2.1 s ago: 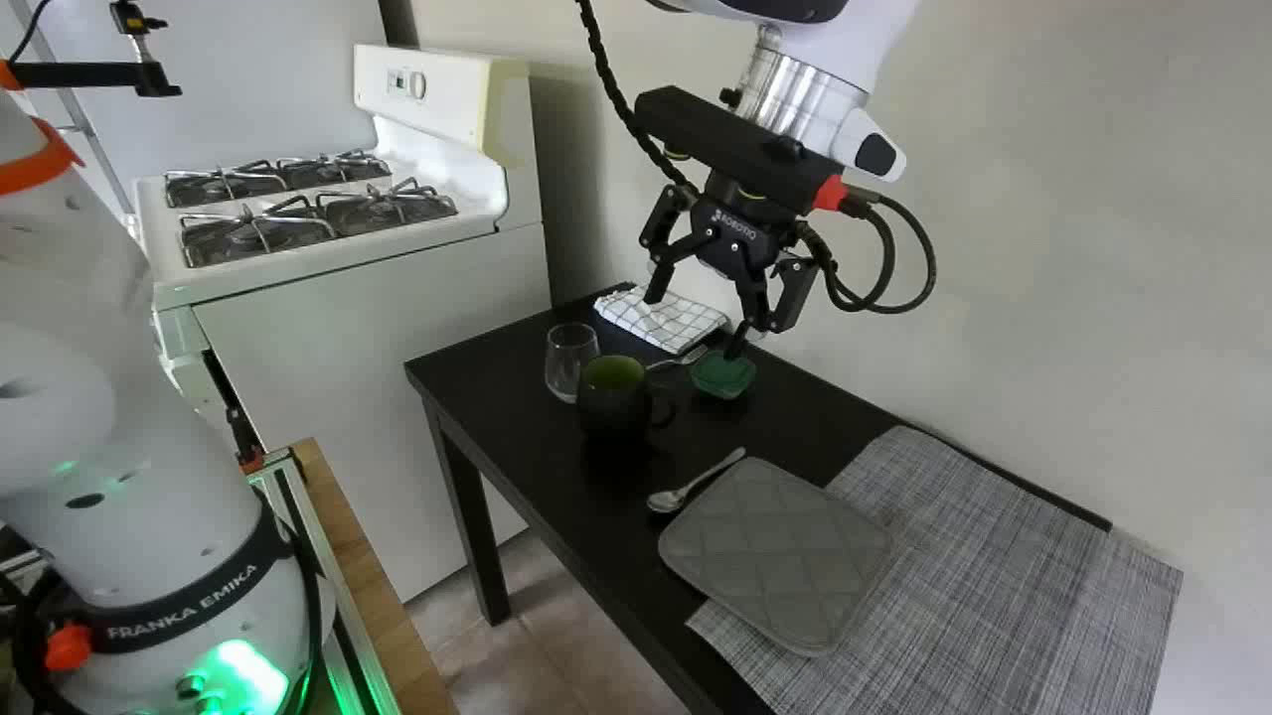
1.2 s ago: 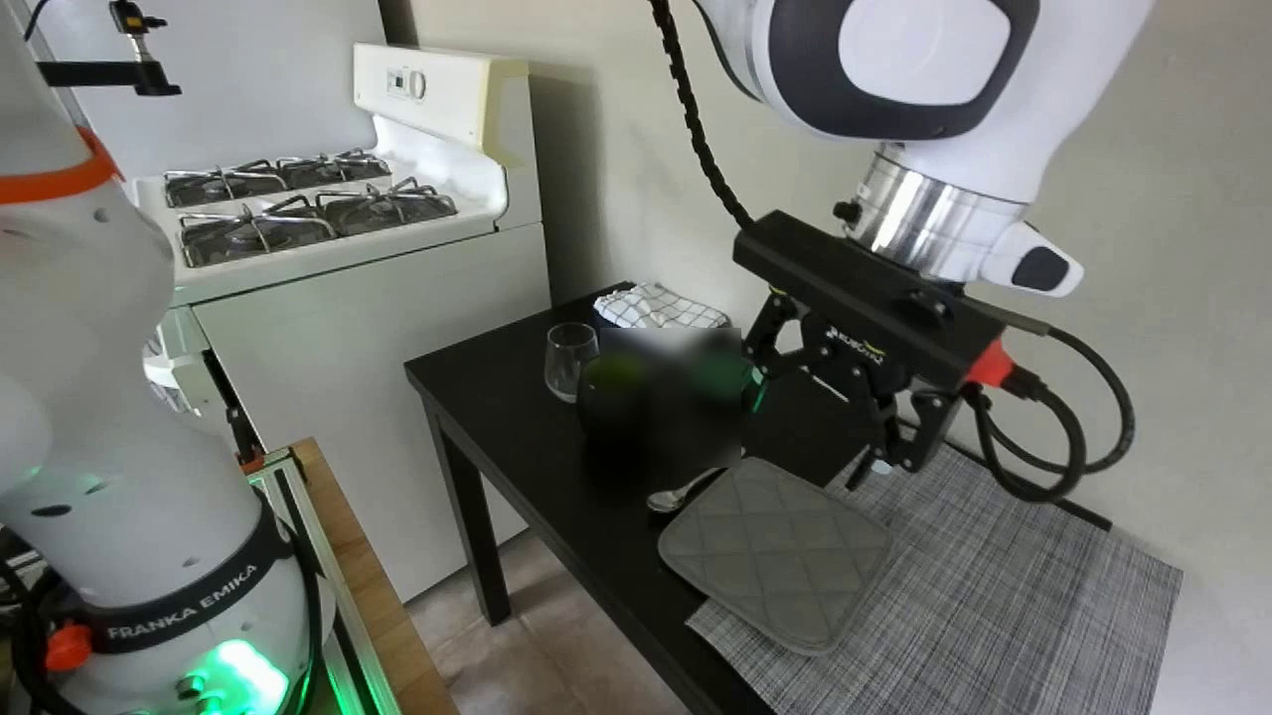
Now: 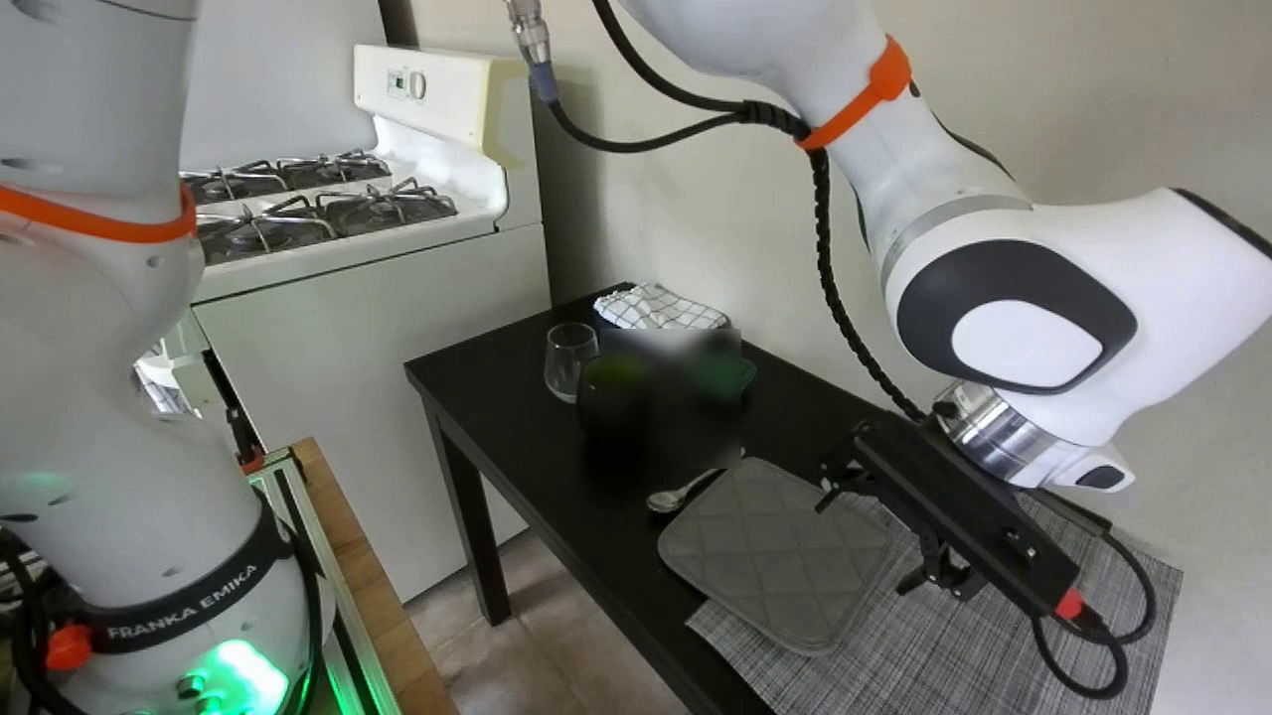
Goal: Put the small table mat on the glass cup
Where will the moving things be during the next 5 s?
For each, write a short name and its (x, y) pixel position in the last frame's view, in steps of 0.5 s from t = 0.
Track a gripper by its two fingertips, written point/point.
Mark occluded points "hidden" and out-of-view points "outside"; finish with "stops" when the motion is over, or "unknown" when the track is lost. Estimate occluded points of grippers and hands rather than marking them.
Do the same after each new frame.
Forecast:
small grey quilted mat: (777, 554) (777, 554) (777, 554) (772, 547) (771, 548) (771, 548) (768, 547) (763, 545) (759, 545) (761, 540) (757, 524)
gripper: (900, 587)/(824, 514) (904, 594)/(833, 523) (879, 604)/(818, 540) (864, 595)/(841, 570) (874, 584)/(874, 583) (889, 589)/(856, 554) (884, 593)/(823, 528) (865, 585)/(820, 536) (854, 585)/(842, 571) (858, 587)/(851, 579) (846, 548)/(840, 541)

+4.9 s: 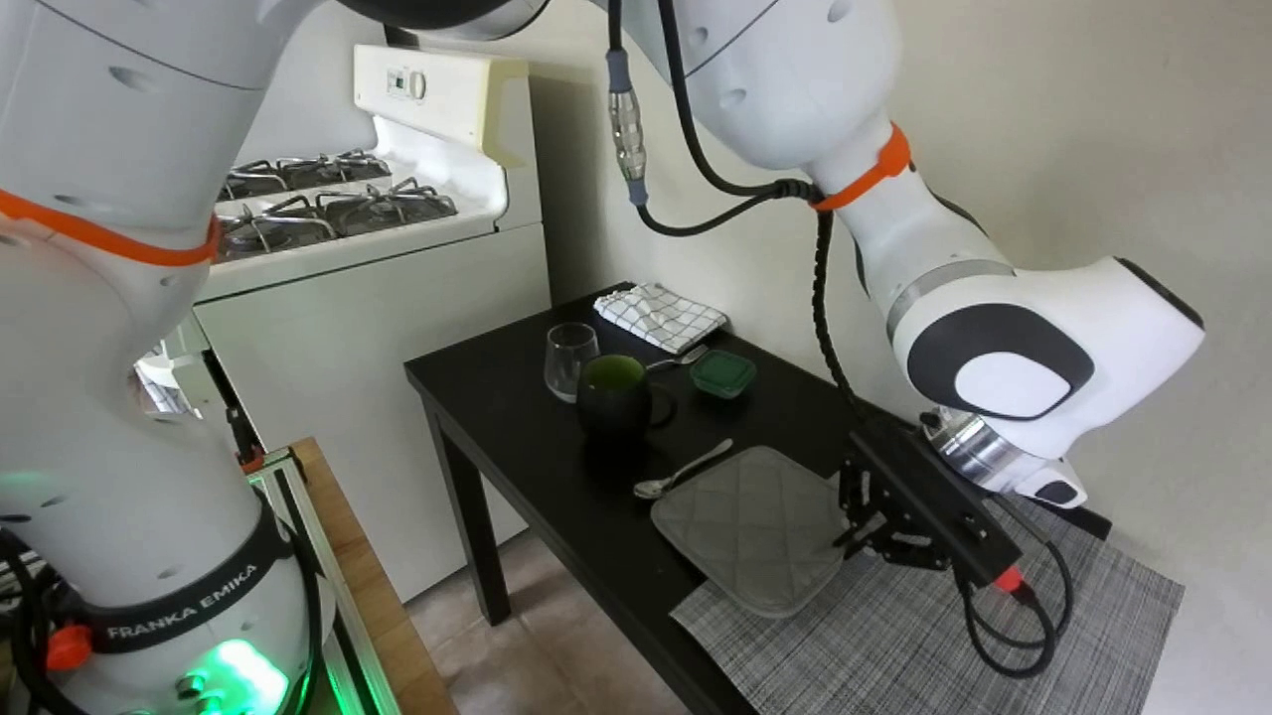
small grey quilted mat: (755, 528) (767, 498) (763, 459) (734, 394) (706, 330) (668, 290) (626, 302) (609, 317) (613, 330) (607, 337) (602, 342)
gripper: (847, 557)/(841, 550) (861, 498)/(854, 492) (845, 439)/(839, 432) (829, 377)/(824, 370) (790, 312)/(785, 304) (742, 276)/(739, 268) (687, 300)/(685, 293) (671, 318)/(670, 311) (672, 337)/(671, 330) (666, 349)/(666, 343) (662, 361)/(661, 355)

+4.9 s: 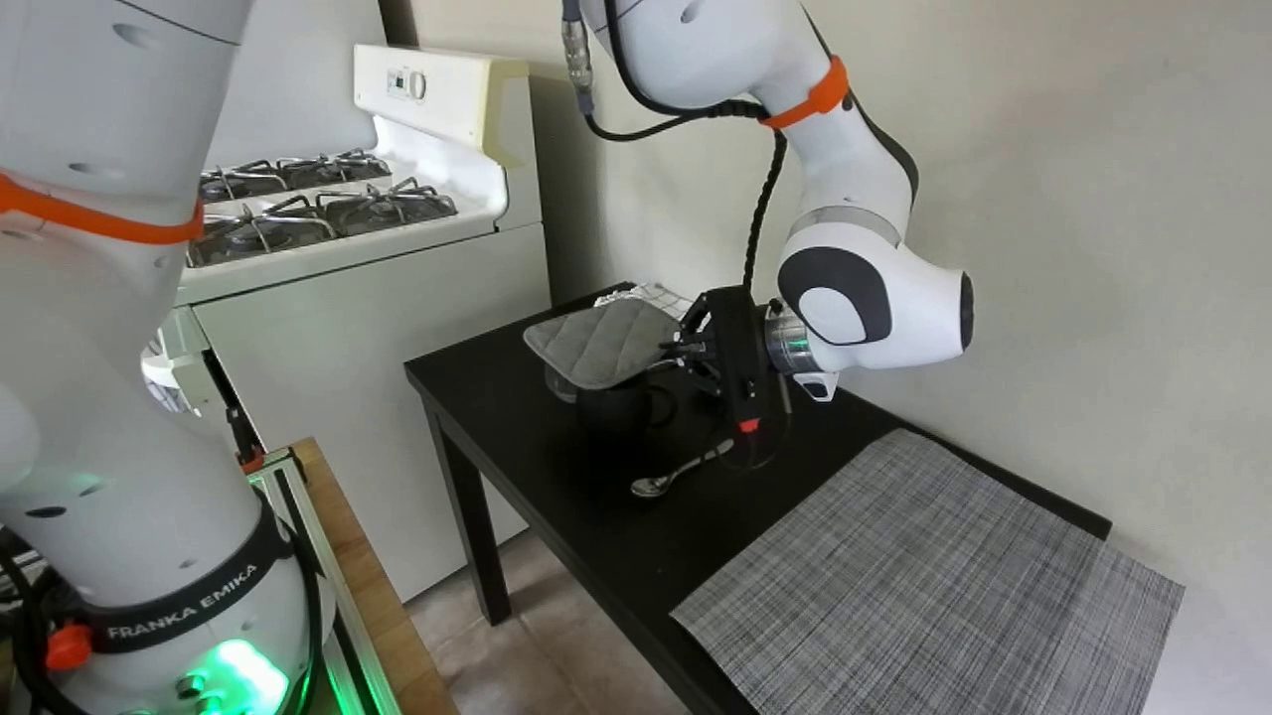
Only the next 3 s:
gripper: (664, 357)/(663, 351) (656, 370)/(652, 352) (662, 375)/(646, 322) (685, 381)/(651, 323) (691, 355)/(645, 305) (674, 308)/(620, 269) (662, 282)/(604, 254)

